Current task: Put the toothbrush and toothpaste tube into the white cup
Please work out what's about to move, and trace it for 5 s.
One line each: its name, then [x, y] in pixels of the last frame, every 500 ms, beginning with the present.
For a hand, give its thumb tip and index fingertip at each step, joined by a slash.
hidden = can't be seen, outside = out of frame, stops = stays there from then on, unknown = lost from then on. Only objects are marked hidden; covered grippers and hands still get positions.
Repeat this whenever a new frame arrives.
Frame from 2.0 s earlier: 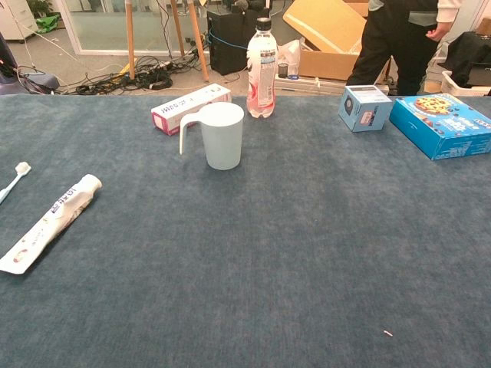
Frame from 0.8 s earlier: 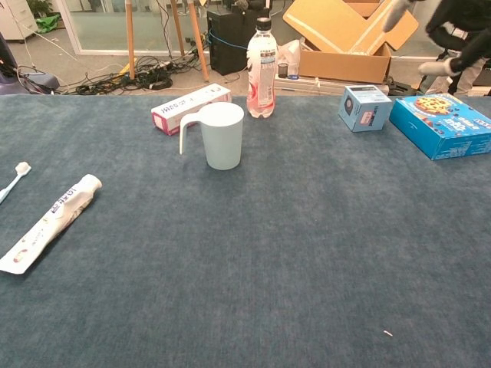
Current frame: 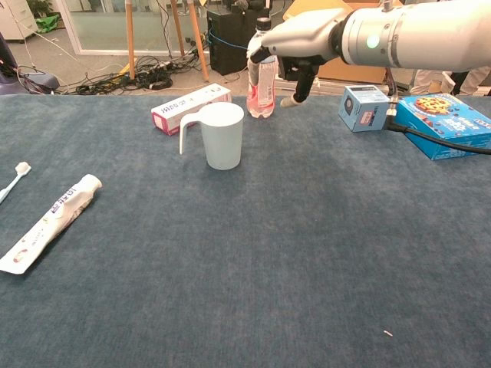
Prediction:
white plastic cup with handle: [220, 135] [220, 135] [220, 135] [220, 135] [218, 136] [212, 142] [201, 153] [191, 166] [194, 173] stops
right robot hand: [282, 103]/[254, 84] [251, 120]/[227, 103] [240, 130]/[220, 117] [236, 134]/[227, 124] [232, 137]/[225, 126] [225, 138]/[219, 127] [216, 149]/[208, 137] [207, 162]/[199, 150] [213, 171]/[205, 160] [215, 166]/[180, 149] [235, 138]/[187, 112]

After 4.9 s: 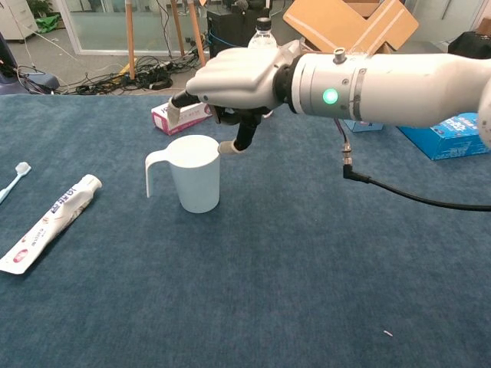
left robot hand: outside outside outside outside outside [0, 199]/[11, 149] [0, 207]/[14, 159] [0, 210]/[13, 164] outside outside [0, 205]/[2, 160]
right robot hand: [219, 148]/[173, 126] [299, 98]/[244, 58] [443, 100]/[387, 31] outside outside outside outside outside outside outside outside

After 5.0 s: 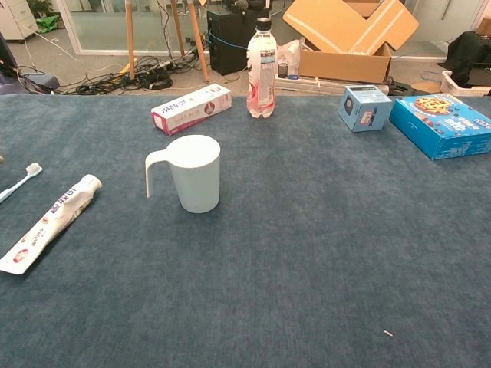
left robot hand: [0, 205]/[2, 160] outside outside outside outside outside [4, 199]/[2, 177] [5, 203]/[3, 182] [5, 203]/[3, 187] stops

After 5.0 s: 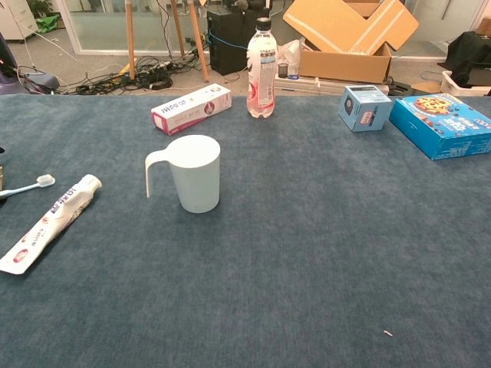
light blue toothbrush: [17, 190] [16, 189] [14, 189] [9, 163] [19, 110] [55, 70] [111, 51] [157, 53] [183, 68] [197, 93] [198, 102]
left robot hand: [5, 198]/[0, 189] [3, 196]/[0, 187] [0, 197]/[0, 187] [0, 173]/[0, 163] [11, 122]/[7, 112] [54, 75]/[47, 66] [116, 44]/[108, 36] [162, 43]/[153, 37] [186, 63]/[177, 59] [200, 92]/[192, 88] [196, 100]/[192, 93]

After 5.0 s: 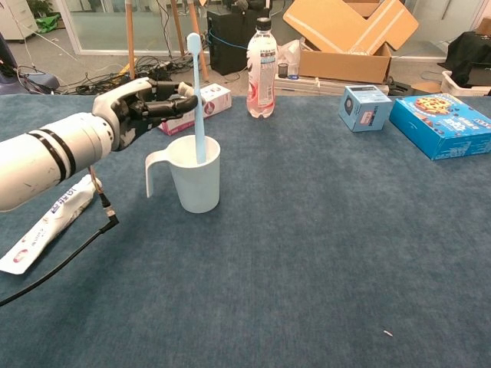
light blue toothbrush: [198, 102] [193, 158] [197, 169] stops
left robot hand: [196, 100]/[192, 93] [175, 103]/[191, 97] [130, 98]/[152, 84] [64, 147]/[75, 100] [72, 200]/[83, 140] [76, 227]/[88, 163] [55, 229]/[67, 163] [35, 218]/[46, 154] [49, 217]/[66, 166] [53, 227]/[76, 185] [54, 234]/[72, 198]

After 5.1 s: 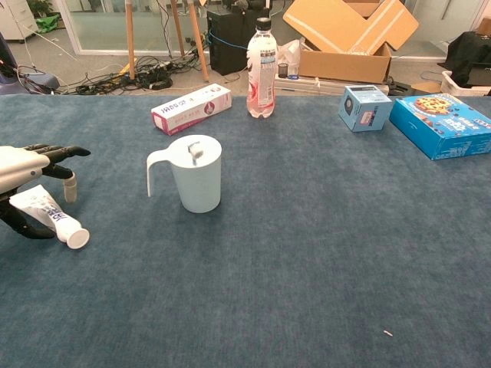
white toothpaste tube: [51, 214] [51, 213] [49, 211] [31, 176] [22, 103] [90, 44] [161, 52] [173, 81] [179, 104] [180, 117] [185, 129]
left robot hand: [54, 235]/[71, 201] [68, 220]/[75, 205] [65, 215]/[71, 200] [37, 172]/[35, 145] [15, 90]/[6, 69] [74, 12]/[68, 0] [154, 24]/[147, 6] [172, 66]/[163, 45] [177, 88]/[169, 68] [178, 102]/[170, 83] [183, 116]/[176, 96]

